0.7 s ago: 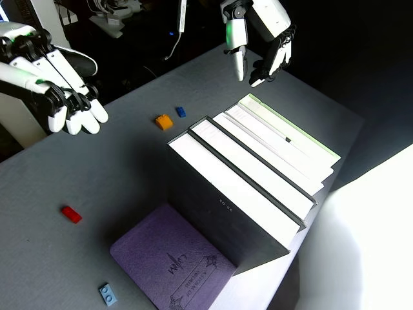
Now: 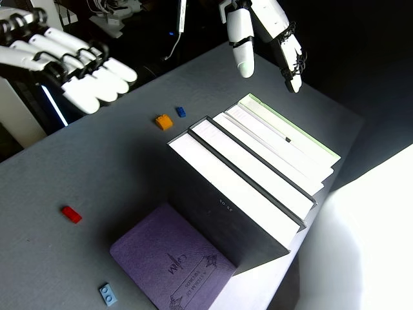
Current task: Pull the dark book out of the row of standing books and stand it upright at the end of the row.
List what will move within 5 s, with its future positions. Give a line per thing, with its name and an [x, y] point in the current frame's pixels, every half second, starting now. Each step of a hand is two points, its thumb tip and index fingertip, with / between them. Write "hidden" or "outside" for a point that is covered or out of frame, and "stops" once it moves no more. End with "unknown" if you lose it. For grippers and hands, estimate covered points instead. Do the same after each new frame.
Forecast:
dark hardcover book: [231, 192] [231, 192] [231, 192] [231, 192] [230, 191] [228, 190] [225, 186] [213, 172] [201, 160] [194, 160] [188, 160]
left robot hand: [105, 63]/[134, 77] [130, 67]/[163, 92] [155, 72]/[190, 107] [176, 87]/[203, 120] [181, 90]/[206, 122] [174, 85]/[202, 116] [164, 79]/[195, 109] [141, 67]/[176, 97] [120, 63]/[154, 92] [114, 80]/[141, 107] [108, 96]/[129, 123]
right robot hand: [247, 76]/[296, 90] [249, 76]/[296, 91] [250, 76]/[295, 91] [242, 77]/[287, 95] stops

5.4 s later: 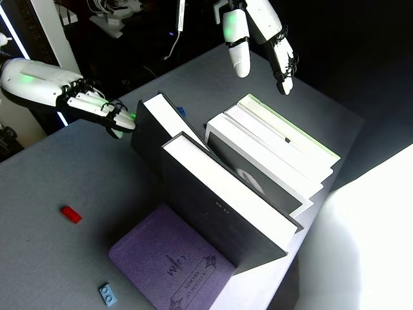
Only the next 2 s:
dark hardcover book: [183, 160] [180, 163] [177, 167] stops
left robot hand: [103, 110]/[119, 136] [96, 98]/[116, 125] [90, 87]/[112, 114] [103, 80]/[116, 112] [116, 74]/[121, 109]
right robot hand: [243, 76]/[286, 93] [243, 76]/[286, 93] [243, 76]/[286, 94] [244, 75]/[272, 89] [246, 75]/[257, 85]

